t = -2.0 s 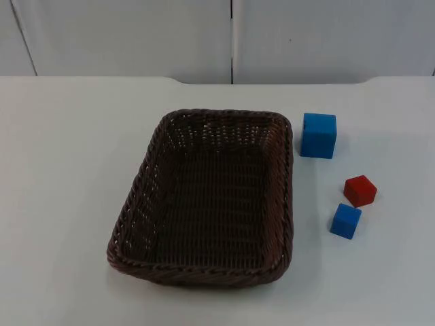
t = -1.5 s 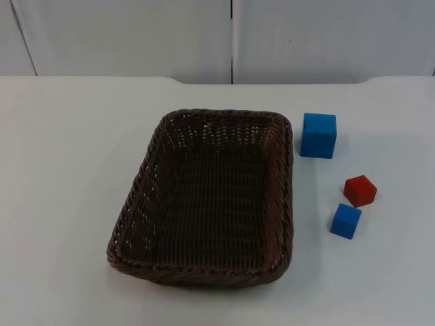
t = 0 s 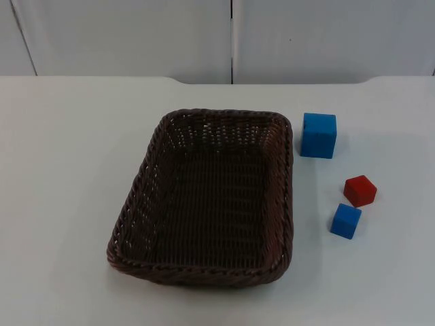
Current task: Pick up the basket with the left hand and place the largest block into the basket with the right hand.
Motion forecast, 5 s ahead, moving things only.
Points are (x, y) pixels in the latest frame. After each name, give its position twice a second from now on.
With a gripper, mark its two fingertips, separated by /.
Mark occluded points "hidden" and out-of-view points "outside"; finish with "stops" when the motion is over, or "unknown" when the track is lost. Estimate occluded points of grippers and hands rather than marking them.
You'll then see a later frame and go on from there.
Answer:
dark brown wicker basket: (206, 198) (206, 198) (206, 198) (206, 198) (206, 198) (206, 198) (206, 198) (206, 198) (206, 198) (200, 203) (194, 177)
robot's left gripper: outside outside outside/(13, 81) (13, 115)/(85, 107) (62, 128)/(125, 121) (89, 134)/(145, 127) (104, 161)/(157, 156) (126, 169)/(177, 165) (130, 188)/(180, 184) (152, 197)/(163, 196) (153, 163)/(160, 162)

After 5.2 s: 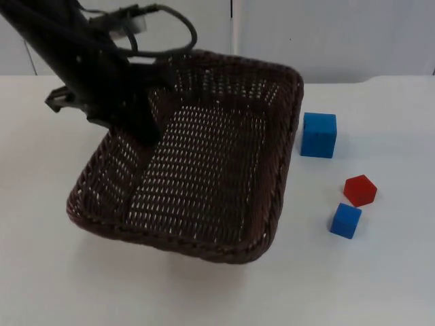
dark brown wicker basket: (192, 158) (167, 174) (143, 190) (124, 203) (124, 205) (127, 204) (129, 203) stops
robot's left gripper: (150, 140)/(158, 139) (121, 150)/(130, 149) (60, 189)/(70, 186) (61, 194)/(71, 191) (61, 195)/(71, 192) (65, 193)/(75, 189) (67, 196)/(77, 192) stops
robot's right gripper: outside outside outside outside outside outside outside outside (404, 58)/outside (306, 88)/(367, 84) (290, 108)/(348, 115)

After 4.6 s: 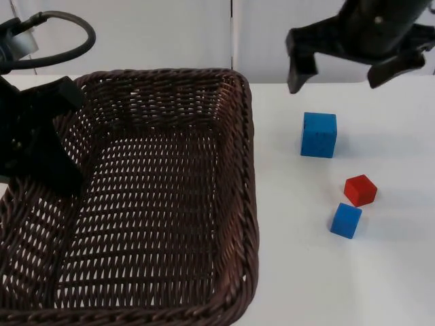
large blue cube: (319, 135) (319, 135) (319, 135) (319, 135) (324, 123) (332, 97) (341, 67) (320, 63) (289, 50) (185, 72) (173, 98)
robot's right gripper: (301, 87)/(362, 84) (287, 113)/(344, 121) (293, 140)/(347, 147) (289, 133)/(340, 142) (305, 135)/(335, 140) (320, 71)/(353, 68) (331, 71)/(363, 60) (317, 68)/(343, 56) (285, 55)/(310, 45) (186, 80)/(212, 59) (164, 67)/(191, 45)

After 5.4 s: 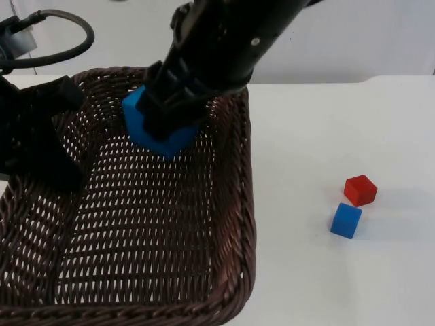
dark brown wicker basket: (127, 199) (126, 201) (126, 201) (125, 200) (123, 200) (128, 199) (159, 200) (168, 204) (178, 207) (181, 209) (181, 209)
large blue cube: (163, 120) (175, 137) (175, 137) (175, 137) (175, 138) (178, 141) (197, 156) (206, 161) (216, 165) (220, 167) (220, 167)
robot's left gripper: (68, 191)/(77, 187) (67, 191)/(77, 187) (67, 191)/(76, 188) (67, 191)/(76, 188) (66, 181)/(75, 178) (71, 198)/(80, 195) (115, 196)/(122, 194) (129, 194)/(139, 190) (122, 203)/(167, 182) (84, 141)/(136, 129) (41, 91)/(103, 81)
robot's right gripper: (155, 131)/(182, 110) (141, 139)/(192, 101) (172, 42)/(228, 4) (264, 67)/(316, 20) (280, 78)/(333, 33) (279, 75)/(332, 31) (283, 83)/(337, 40) (284, 84)/(338, 41) (281, 79)/(336, 38) (285, 39)/(343, 2) outside

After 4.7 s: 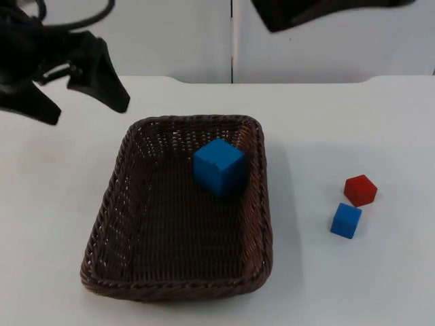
robot's left gripper: (67, 118)/(122, 108) (14, 77)/(82, 69) outside outside outside outside outside outside outside outside outside
robot's right gripper: (296, 0)/outside (403, 12)/outside outside outside outside outside outside outside outside stops

